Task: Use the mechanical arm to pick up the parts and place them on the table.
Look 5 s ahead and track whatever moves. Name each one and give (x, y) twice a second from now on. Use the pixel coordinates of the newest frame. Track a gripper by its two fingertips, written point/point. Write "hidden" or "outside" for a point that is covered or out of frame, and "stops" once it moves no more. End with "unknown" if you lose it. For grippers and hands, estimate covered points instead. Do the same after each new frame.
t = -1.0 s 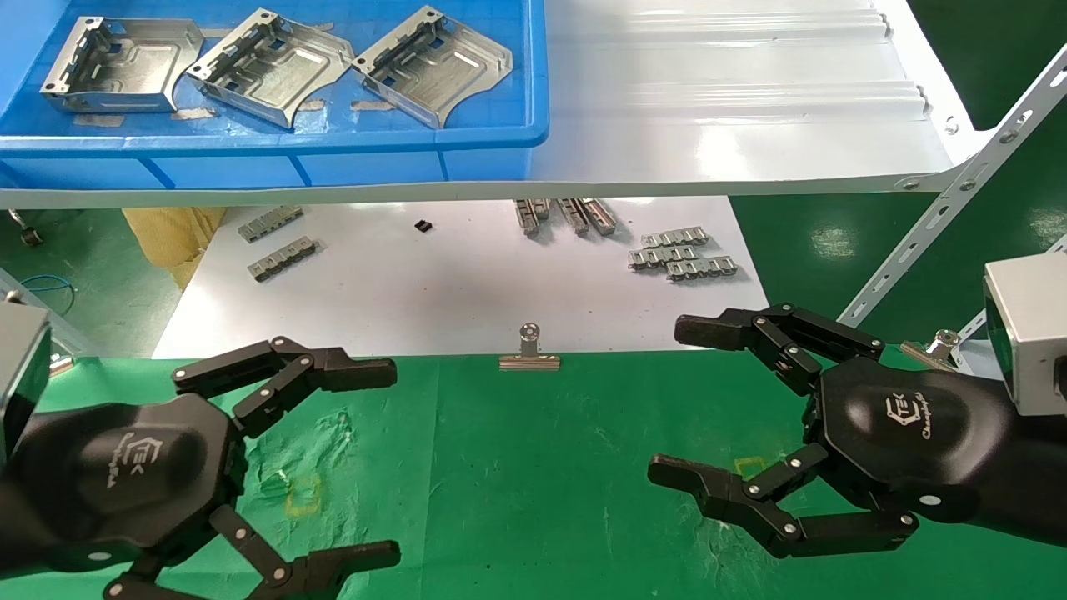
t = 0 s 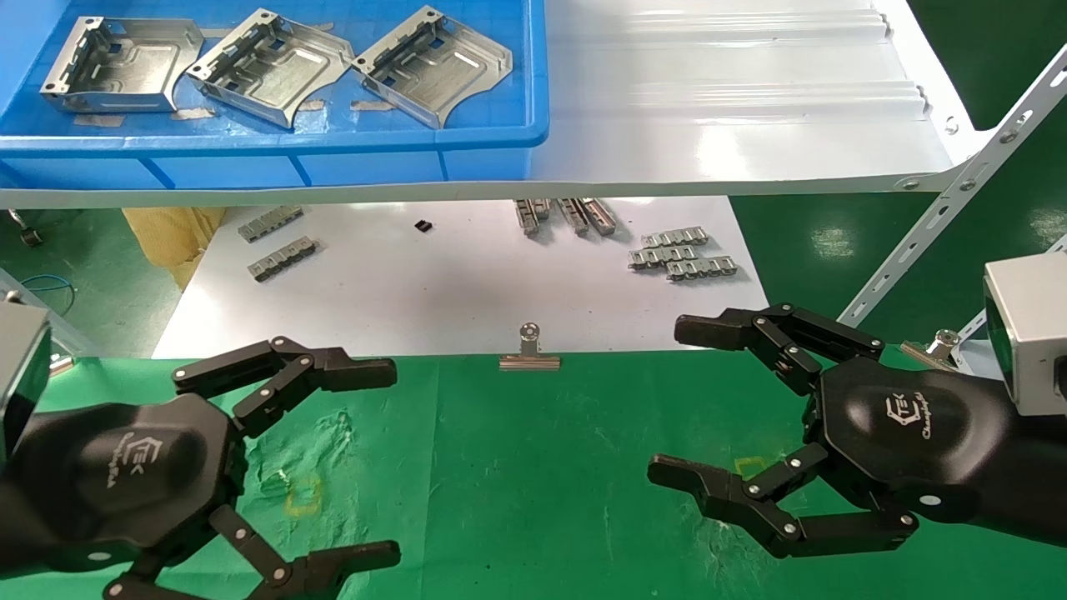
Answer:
stamped metal bracket: (273, 68) (273, 68) (273, 68) (273, 68) (273, 68) (273, 68) (273, 68) (274, 62) (270, 19) (257, 39) (264, 234)
left gripper: (395, 372)/(400, 552) (367, 260)/(391, 400) (303, 37)/(365, 102) (247, 12)/(318, 57) (212, 8)/(283, 55) (228, 21)/(278, 58) (244, 33)/(272, 61) (247, 36)/(260, 48) (239, 2)/(251, 6) (223, 34)/(234, 36) (255, 204)/(261, 216)
right gripper: (675, 328)/(649, 468) (663, 339)/(640, 450) (644, 357)/(630, 418) (637, 378)/(632, 393) stops

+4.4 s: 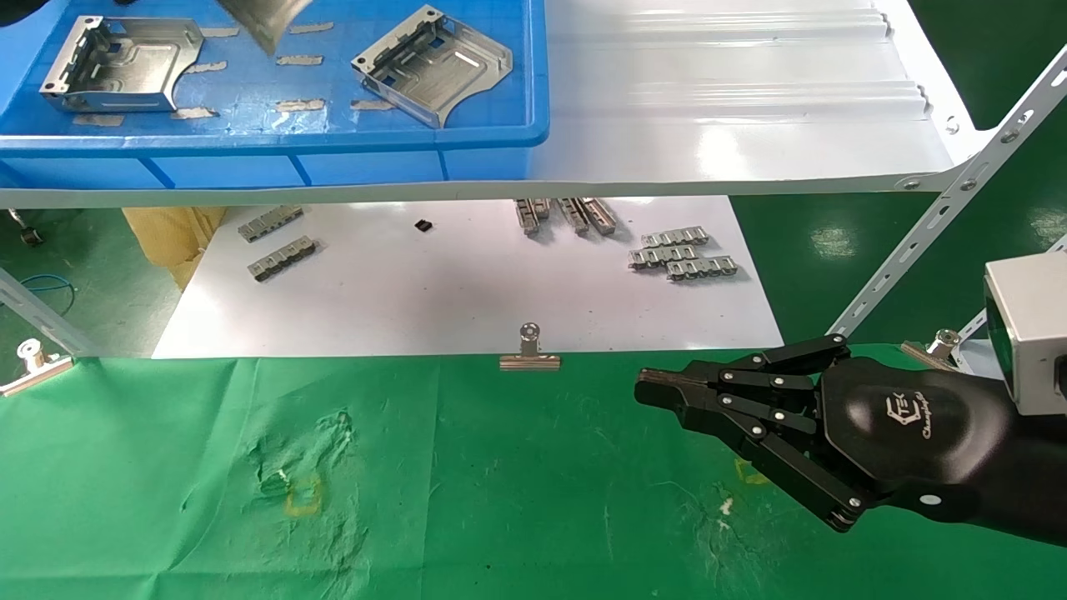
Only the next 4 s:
stamped metal bracket: (255, 0) (263, 195) (271, 390) (278, 542) (286, 520) (291, 518) stops
left gripper: (217, 0)/(228, 0) (249, 170)/(256, 180) (281, 339)/(283, 360) (307, 472)/(305, 500) (310, 457)/(307, 481) (317, 448)/(314, 478) (335, 409)/(330, 473) (359, 398)/(357, 495) (384, 386)/(383, 518)
right gripper: (638, 380)/(635, 390) (638, 380)/(635, 390) (638, 380)/(635, 390) (638, 380)/(635, 390) (638, 380)/(635, 390) (638, 380)/(635, 390) (640, 377)/(635, 394) (646, 362)/(634, 413) (653, 348)/(634, 432)

